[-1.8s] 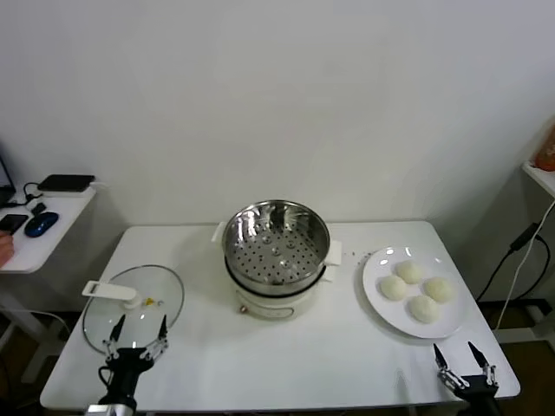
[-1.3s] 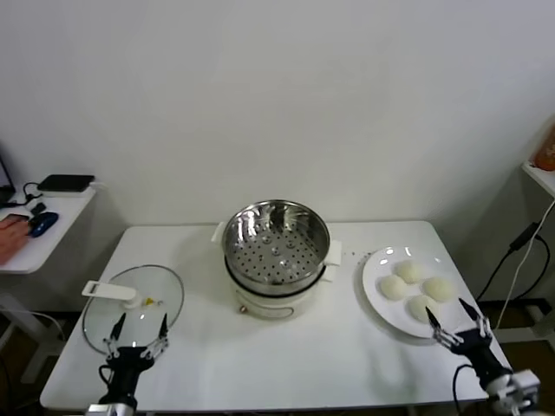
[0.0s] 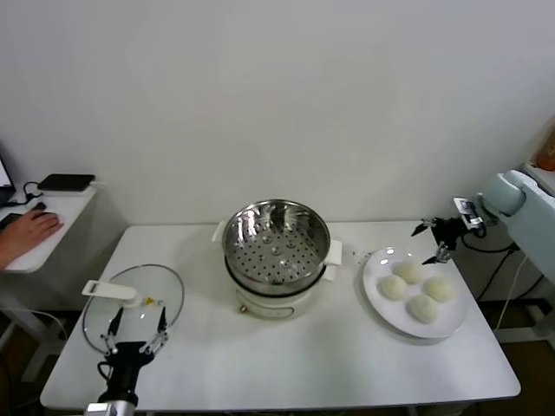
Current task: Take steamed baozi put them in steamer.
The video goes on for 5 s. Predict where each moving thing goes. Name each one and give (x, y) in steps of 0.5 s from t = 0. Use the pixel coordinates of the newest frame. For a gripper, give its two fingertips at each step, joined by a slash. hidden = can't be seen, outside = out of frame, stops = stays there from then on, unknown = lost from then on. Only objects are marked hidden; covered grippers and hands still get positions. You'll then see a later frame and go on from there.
white baozi: (409, 272) (409, 272) (409, 272) (409, 272) (409, 272) (409, 270) (409, 267) (399, 244) (382, 208) (327, 192) (283, 205)
robot's right gripper: (416, 235)/(427, 263) (417, 242)/(430, 267) (405, 249)/(417, 274) (403, 257)/(415, 282) (405, 259)/(416, 284) (407, 261)/(415, 282) (406, 259)/(414, 279) (402, 237)/(412, 257) (368, 196)/(384, 216) (311, 185)/(333, 200) (271, 201)/(295, 209)

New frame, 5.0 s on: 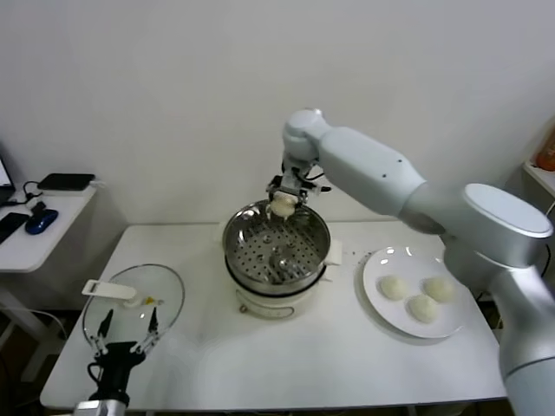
white baozi: (283, 205) (274, 218) (273, 225) stops
robot's right gripper: (271, 201)/(295, 209) (262, 214)/(286, 219) (263, 222)/(286, 226) (262, 222)/(290, 226) (270, 201)/(300, 209) (334, 199)/(360, 220) (379, 224)/(389, 251) (390, 257)/(396, 283) (395, 268)/(401, 295) (392, 272)/(399, 298) (391, 274)/(399, 299)

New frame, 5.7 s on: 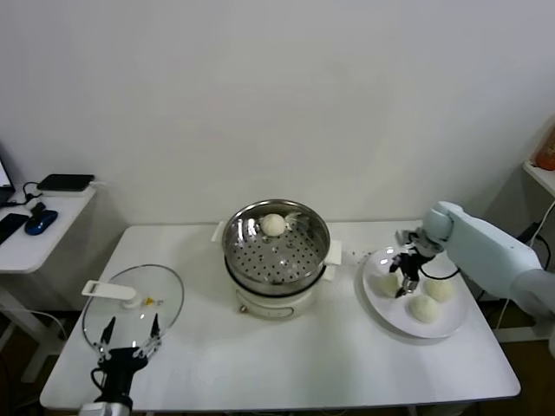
white baozi: (392, 285) (354, 255) (317, 224) (276, 214) (248, 229) (243, 241) (241, 246) stops
robot's right gripper: (391, 274)/(397, 295) (378, 241)/(384, 263) (328, 201)/(335, 223) (271, 200)/(278, 222) (244, 221)/(250, 243) (242, 231)/(247, 254) (241, 235)/(246, 258) (244, 233)/(250, 259) (261, 216)/(270, 242) (325, 209)/(337, 236) (393, 243)/(410, 270)

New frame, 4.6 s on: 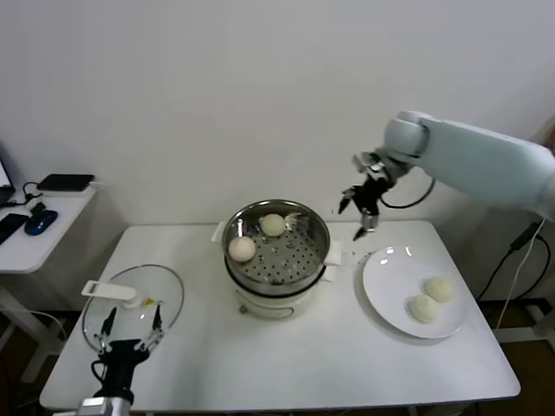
white baozi: (423, 309) (423, 309) (423, 309) (423, 309) (423, 309) (422, 308) (413, 291) (395, 250) (350, 215) (304, 225) (283, 252)
robot's right gripper: (341, 212)/(354, 239) (401, 251)/(419, 279) (423, 285)/(443, 313) (422, 292)/(441, 320) (415, 293)/(432, 321) (416, 298)/(430, 320) (412, 293)/(426, 315) (391, 251)/(404, 272) (344, 208)/(365, 227) (293, 221)/(321, 229) (270, 250)/(299, 252)

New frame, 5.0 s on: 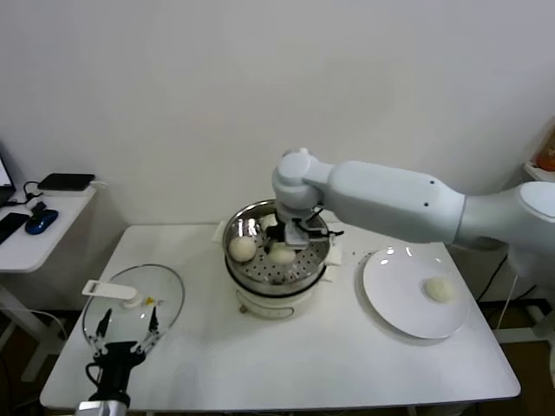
white baozi: (283, 252) (283, 259) (283, 267) stops
robot's left gripper: (108, 306)/(152, 304) (110, 309)/(154, 306) (113, 308)/(156, 305) (114, 307)/(157, 305) (114, 307)/(157, 305) (117, 299)/(160, 298) (121, 296)/(163, 295) (122, 299)/(164, 298) (122, 302)/(164, 301) (120, 306)/(162, 304) (119, 307)/(161, 305)
robot's right gripper: (270, 250)/(299, 252) (269, 268)/(297, 267) (272, 273)/(299, 271) (267, 271)/(300, 268) (270, 264)/(304, 261) (303, 225)/(336, 238) (367, 216)/(384, 245) (417, 243)/(425, 272) (440, 268)/(448, 297) (446, 272)/(454, 300) (438, 273)/(446, 301)

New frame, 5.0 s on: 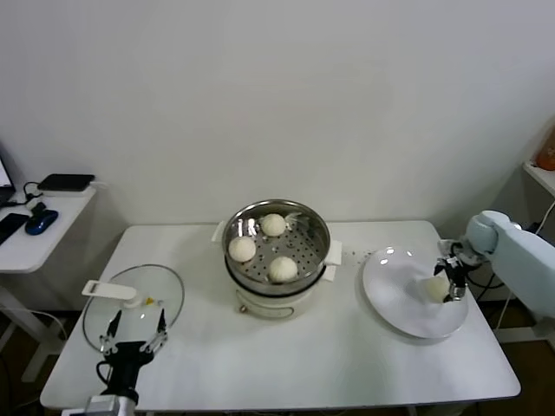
white baozi: (439, 289) (438, 289) (434, 283) (412, 253) (369, 215) (323, 209) (304, 224) (308, 238) (306, 240) stops
robot's right gripper: (438, 273)/(446, 301) (437, 275)/(444, 301) (437, 277)/(443, 299) (419, 252)/(423, 273) (378, 204)/(381, 226) (325, 193)/(328, 216) (303, 212)/(307, 235) (308, 225)/(311, 247) (308, 228)/(311, 250) (306, 226)/(310, 251) (308, 217)/(312, 243)

